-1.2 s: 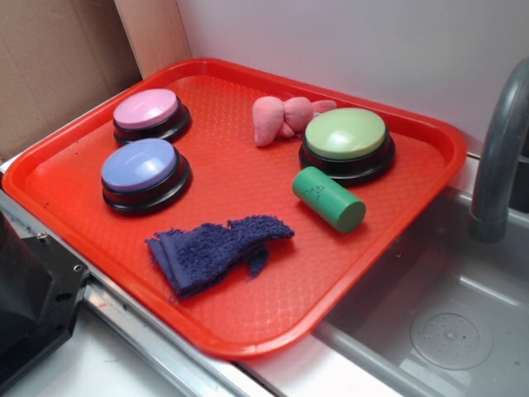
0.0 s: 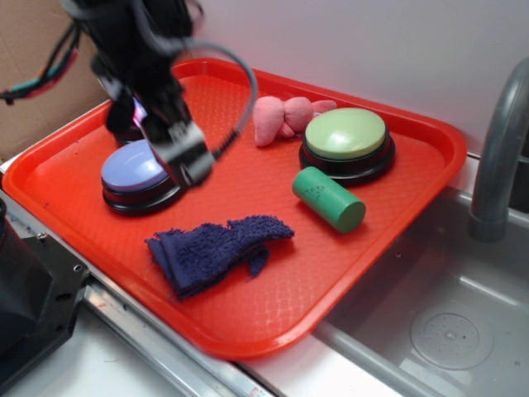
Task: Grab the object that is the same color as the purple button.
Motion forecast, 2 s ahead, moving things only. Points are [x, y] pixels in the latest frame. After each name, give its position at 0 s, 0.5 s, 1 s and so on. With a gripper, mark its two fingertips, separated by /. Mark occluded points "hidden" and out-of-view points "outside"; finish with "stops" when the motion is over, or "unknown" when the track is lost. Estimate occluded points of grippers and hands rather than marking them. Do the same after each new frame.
dark purple cloth: [213, 253] [213, 253] [217, 252] [179, 228] [157, 213]
robot's right gripper: [156, 128]/[193, 173] [202, 204]/[235, 252] [230, 248]/[259, 293] [221, 261]/[240, 289] [168, 159]/[186, 179]

